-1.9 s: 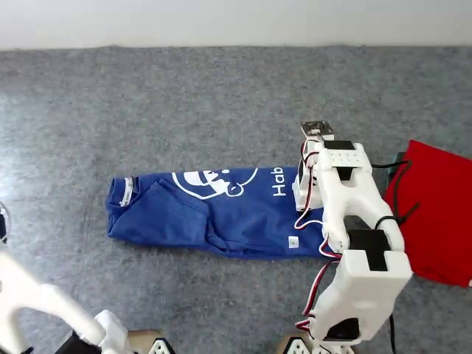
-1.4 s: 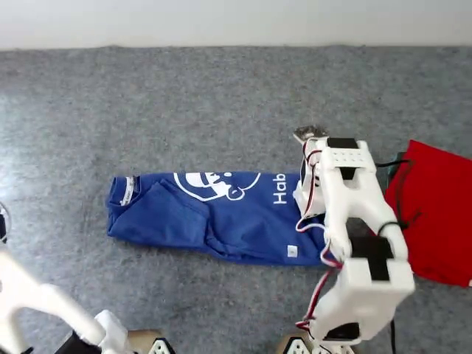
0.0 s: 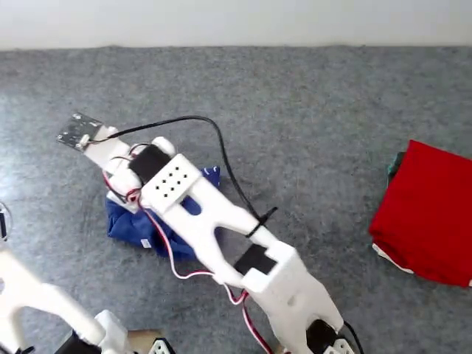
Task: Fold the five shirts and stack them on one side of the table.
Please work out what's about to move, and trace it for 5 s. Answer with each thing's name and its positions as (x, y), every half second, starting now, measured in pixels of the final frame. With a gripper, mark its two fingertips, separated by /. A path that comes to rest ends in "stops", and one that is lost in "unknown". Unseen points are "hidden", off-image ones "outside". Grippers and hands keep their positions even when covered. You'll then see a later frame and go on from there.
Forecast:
blue printed shirt: (164, 212) (164, 210) (160, 211) (158, 212) (158, 212) (159, 212) (159, 212) (160, 210) (176, 204) (230, 194) (257, 187)
right gripper: (131, 190)/(127, 194) (177, 164)/(167, 177) (142, 191)/(137, 202) (133, 199)/(131, 207) (138, 194)/(135, 203) (140, 205)/(134, 217) (189, 203)/(176, 211) (187, 204)/(179, 206) (209, 195)/(202, 197) (270, 172)/(263, 178) (298, 159)/(288, 170)

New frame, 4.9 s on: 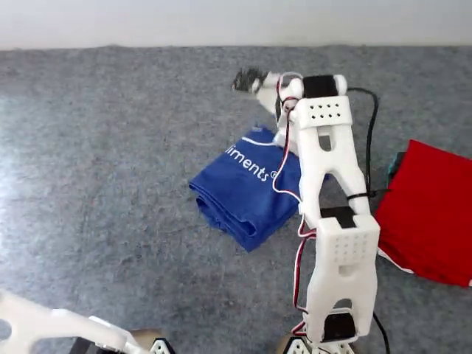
blue printed shirt: (257, 187) (257, 187) (257, 187) (257, 187) (257, 187) (257, 187) (257, 187) (261, 187) (284, 191) (317, 190) (376, 167)
right gripper: (301, 153)/(291, 165) (285, 181)/(273, 191) (265, 208)/(253, 215) (248, 224)/(236, 230) (269, 212)/(256, 218) (266, 204)/(253, 209) (271, 193)/(261, 192) (279, 183)/(272, 179) (300, 178)/(293, 176) (330, 171)/(323, 171) (391, 152)/(384, 151)

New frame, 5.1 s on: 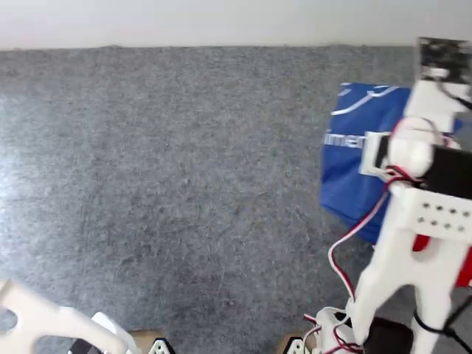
blue printed shirt: (387, 162) (431, 178) (434, 195) (435, 201) stops
left gripper: outside outside outside outside (116, 159)/(122, 158) (139, 164)/(144, 164) (156, 181)/(161, 181) (156, 204)/(162, 205) (155, 228)/(160, 229) (153, 241)/(159, 243) (153, 241)/(159, 243)
right gripper: (403, 148)/(396, 147) (448, 169)/(441, 167) (458, 178)/(450, 175) (456, 183)/(446, 180) (420, 207)/(411, 204) (373, 240)/(366, 238) (345, 257)/(339, 256) (333, 263)/(328, 263) stops

